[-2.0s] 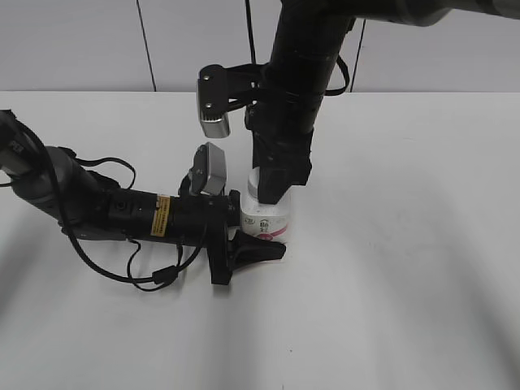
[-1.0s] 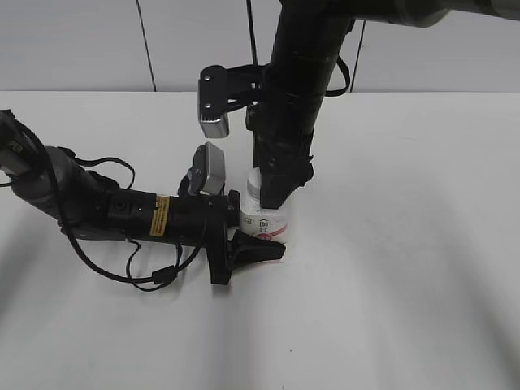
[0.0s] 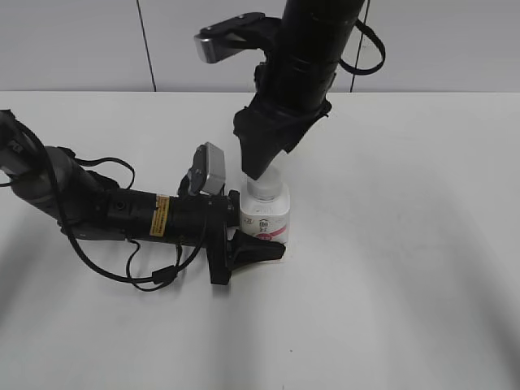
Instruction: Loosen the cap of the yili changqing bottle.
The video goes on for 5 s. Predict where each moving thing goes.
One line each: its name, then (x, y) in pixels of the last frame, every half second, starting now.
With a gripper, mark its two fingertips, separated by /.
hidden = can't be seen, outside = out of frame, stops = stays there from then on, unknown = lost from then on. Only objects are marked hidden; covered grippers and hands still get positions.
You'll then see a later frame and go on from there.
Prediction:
white bottle cap: (265, 181) (265, 181) (265, 181) (265, 181) (266, 181) (266, 182) (266, 182) (266, 181) (266, 181) (274, 167) (281, 154)
robot's right gripper: (252, 174)/(279, 150) (242, 166)/(287, 161) (240, 177)/(286, 174) (239, 190)/(283, 187) (245, 189)/(277, 187) (246, 191)/(276, 185) (255, 198)/(267, 179) (262, 199)/(261, 176) (266, 199)/(260, 175) (269, 188)/(263, 164) (273, 168)/(275, 144)

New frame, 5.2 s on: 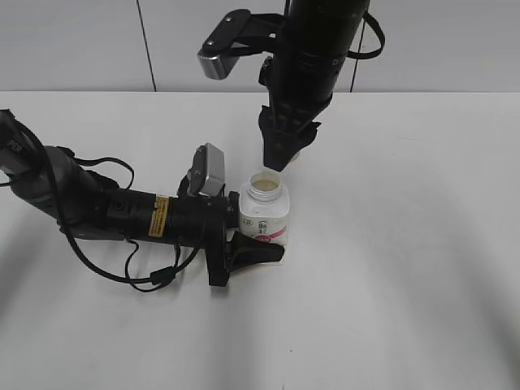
white bottle cap: (283, 150) (346, 171) (415, 193) (441, 202) (443, 204) (437, 207) (435, 210) stops
robot's left gripper: (282, 232)/(285, 256) (282, 232)/(285, 256) (282, 232)/(285, 255) (282, 232)/(285, 255) (282, 232)/(285, 255) (282, 232)/(285, 255) (282, 232)/(285, 256) (282, 233)/(285, 256) (282, 232)/(285, 255) (281, 226)/(286, 253) (285, 218)/(290, 246)
robot's right gripper: (275, 165)/(281, 142) (340, 135)/(360, 127) (401, 186)/(424, 187) (431, 211)/(456, 209) (423, 200)/(448, 199) (419, 213)/(443, 212) (417, 214)/(445, 213) (416, 196)/(452, 195) (413, 163)/(449, 165) stops

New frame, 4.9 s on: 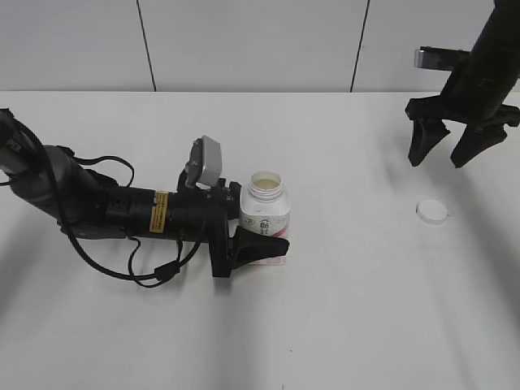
robot's left gripper: (284, 220)/(289, 247) (289, 206)/(292, 235) (292, 184)/(294, 214) (284, 147)/(289, 178) (151, 98)/(170, 124) (29, 123)/(59, 143) (63, 117)/(94, 116) (31, 133)/(64, 134) outside outside outside
robot's right gripper: (413, 163)/(450, 164) (413, 162)/(450, 163) (412, 156)/(448, 158) (410, 123)/(446, 125) (404, 91)/(440, 95) (400, 90)/(435, 95) (404, 84)/(439, 89) (457, 72)/(500, 75) outside outside outside

